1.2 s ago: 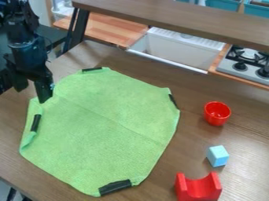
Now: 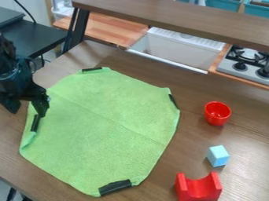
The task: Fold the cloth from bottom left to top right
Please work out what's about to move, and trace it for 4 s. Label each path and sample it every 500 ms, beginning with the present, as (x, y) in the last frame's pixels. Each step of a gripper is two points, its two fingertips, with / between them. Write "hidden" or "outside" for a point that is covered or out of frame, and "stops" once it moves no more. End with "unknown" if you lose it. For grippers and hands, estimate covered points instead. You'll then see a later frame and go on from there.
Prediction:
green cloth with black taped corners: (100, 128) (100, 128) (98, 127) (99, 127) (109, 125) (120, 123) (132, 119) (140, 116) (140, 116)
black robot gripper: (14, 113)/(42, 117) (16, 121)/(42, 123) (20, 116)/(34, 116) (33, 109)/(37, 109) (76, 97)/(81, 97) (120, 84)/(124, 84) (156, 81)/(162, 81) (168, 90)/(177, 89) (155, 89)/(182, 81)

